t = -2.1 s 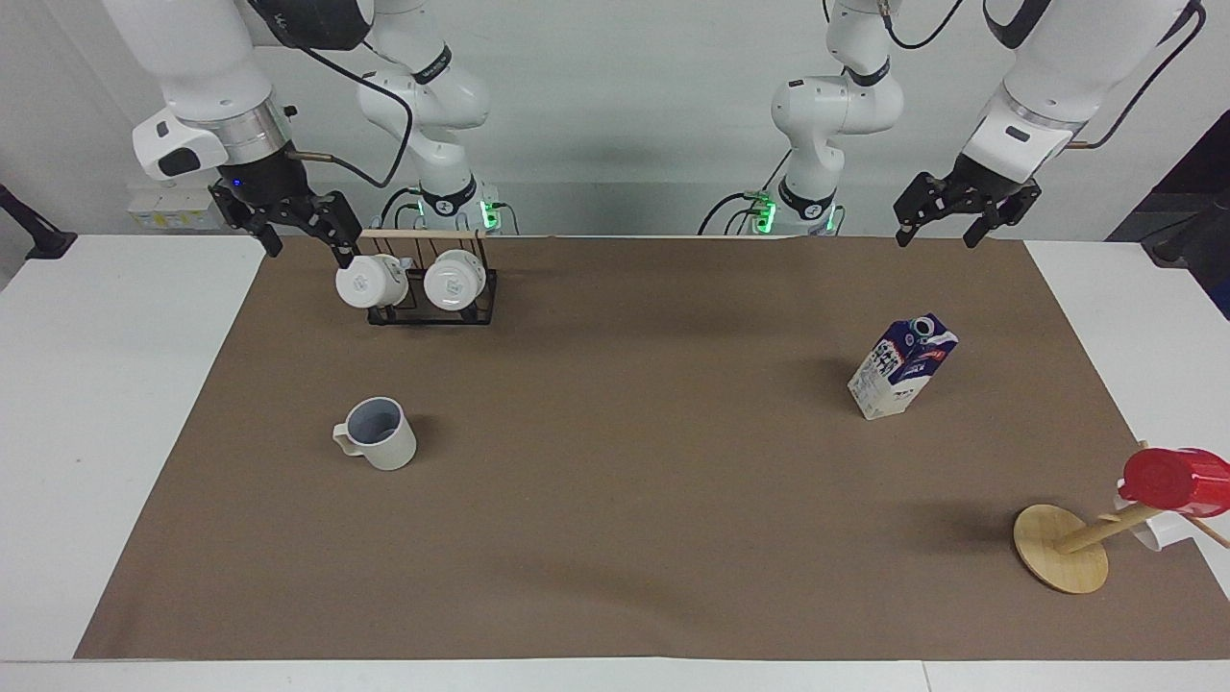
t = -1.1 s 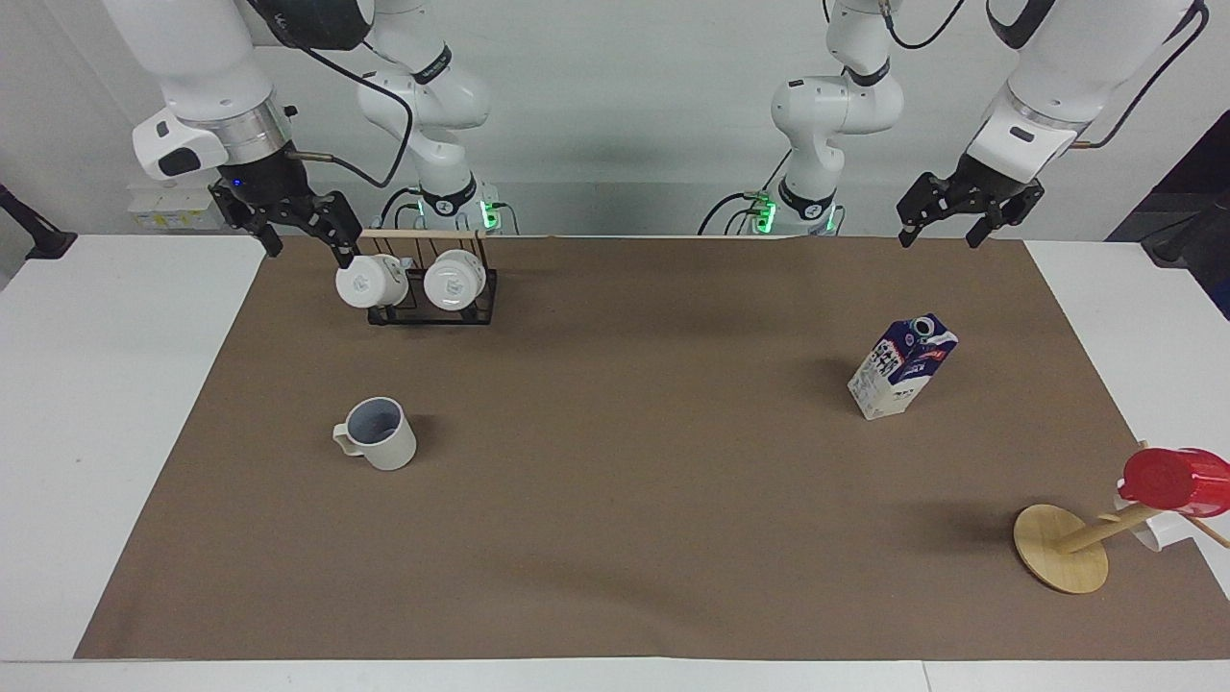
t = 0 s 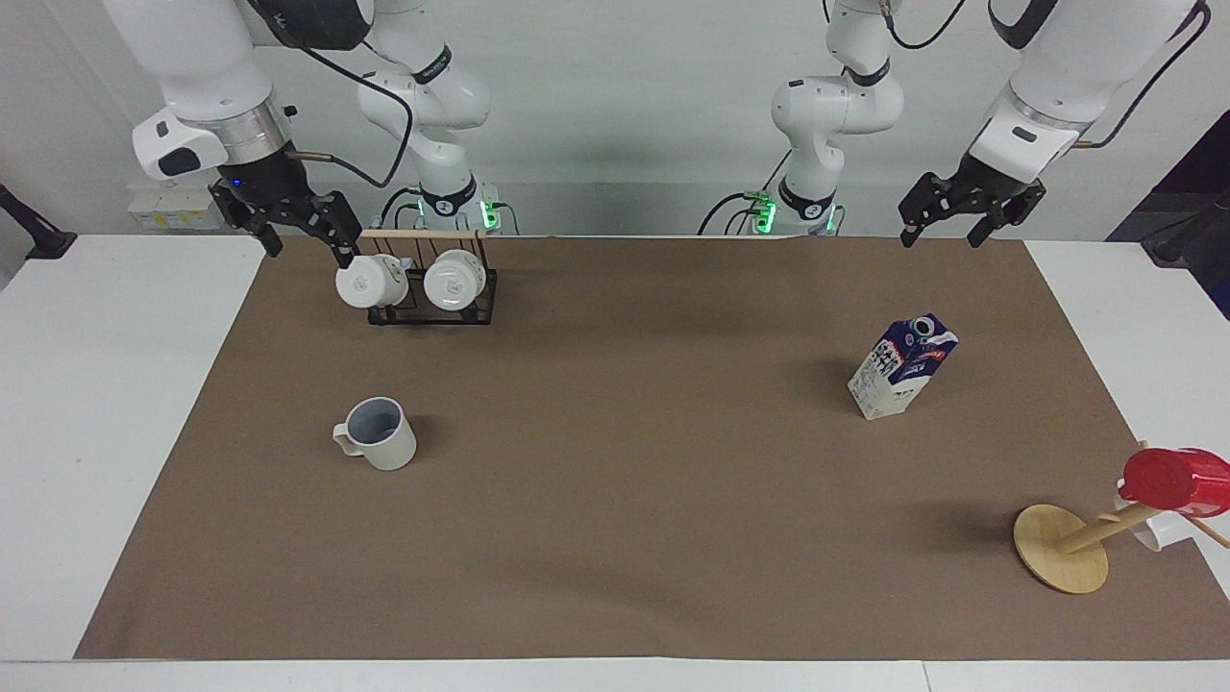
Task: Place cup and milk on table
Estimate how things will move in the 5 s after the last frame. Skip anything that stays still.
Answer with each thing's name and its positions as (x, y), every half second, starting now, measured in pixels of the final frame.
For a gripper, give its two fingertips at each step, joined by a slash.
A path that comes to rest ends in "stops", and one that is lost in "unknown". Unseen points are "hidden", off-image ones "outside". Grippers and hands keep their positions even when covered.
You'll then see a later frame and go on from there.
white mug: (379, 434) (379, 434) (379, 434) (379, 434) (379, 434) (379, 434) (379, 434) (379, 434) (376, 431) (375, 423) (452, 416)
robot's right gripper: (278, 252)/(344, 263) (278, 252)/(344, 263) (278, 252)/(344, 263) (268, 259)/(335, 270) (278, 306)/(342, 317) (315, 384)/(374, 393) (360, 410)/(417, 416) (385, 429)/(427, 433) (402, 432)/(405, 432) (400, 421)/(403, 421) (495, 408)/(497, 408)

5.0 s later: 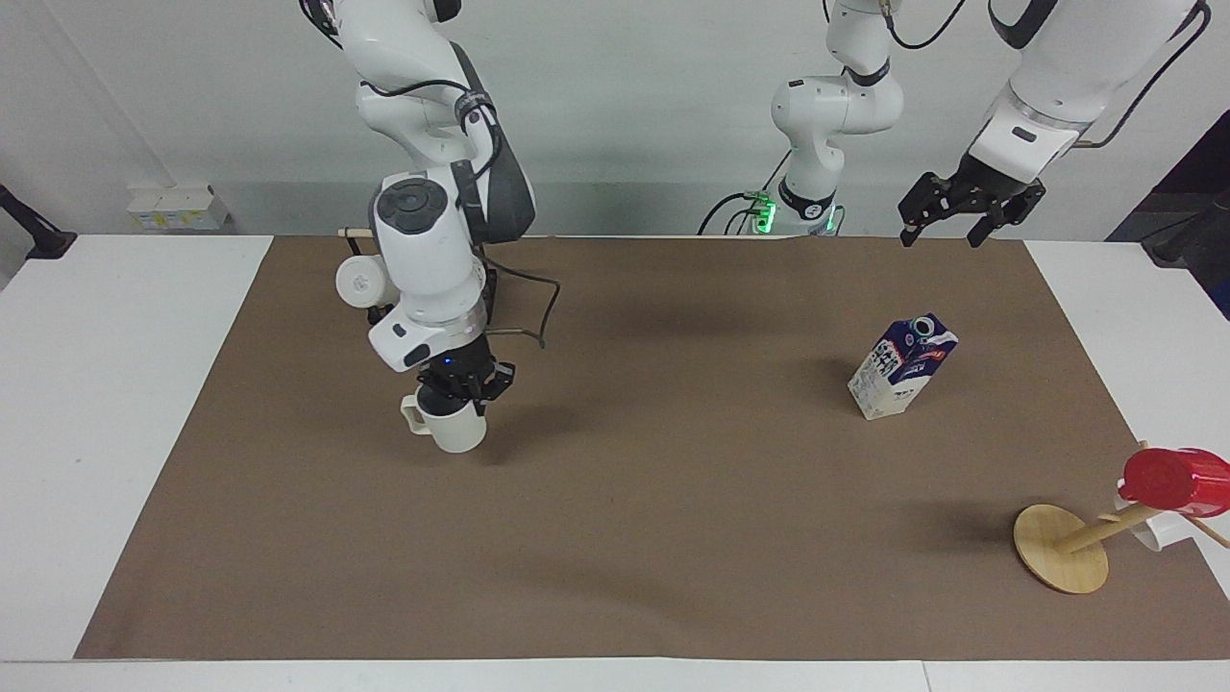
white mug: (448, 417) (529, 404) (584, 392) stops
blue and white milk carton: (901, 367) (901, 367) (901, 367) (901, 367) (901, 367) (901, 367) (900, 367) (851, 358) (766, 352) (703, 373) (691, 375)
robot's left gripper: (909, 242)/(972, 242) (912, 242)/(975, 241) (912, 242)/(975, 242) (905, 273)/(965, 271) (904, 332)/(960, 329) (901, 352)/(951, 349) (906, 354)/(932, 353) (831, 338)/(857, 336) (734, 332)/(757, 332) (689, 362)/(711, 362) (682, 360)/(722, 360)
robot's right gripper: (489, 409)/(491, 409) (579, 394)/(582, 394) (610, 393)/(613, 394) (606, 393)/(617, 394) (587, 385)/(639, 391) (438, 351)/(500, 362) (308, 300)/(371, 314) (292, 236)/(356, 250) stops

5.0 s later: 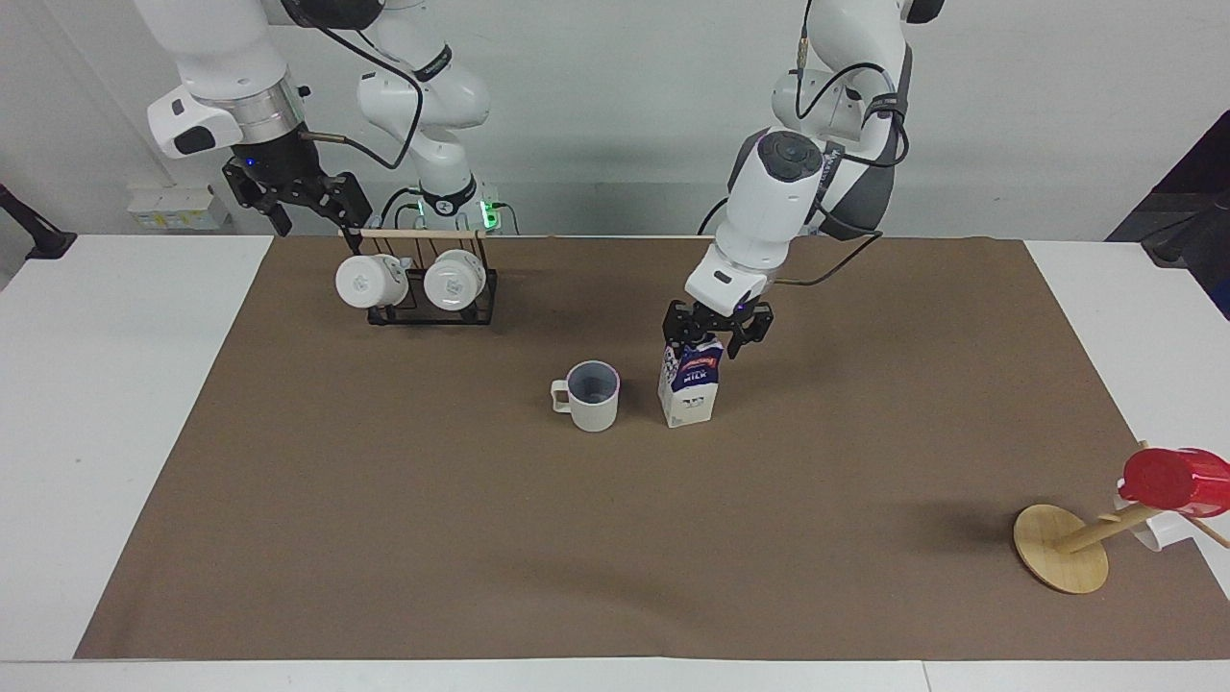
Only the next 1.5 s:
robot's left gripper: (681, 360)/(724, 359) (700, 334)/(757, 335) (809, 298)/(869, 302) (901, 288)/(963, 293)

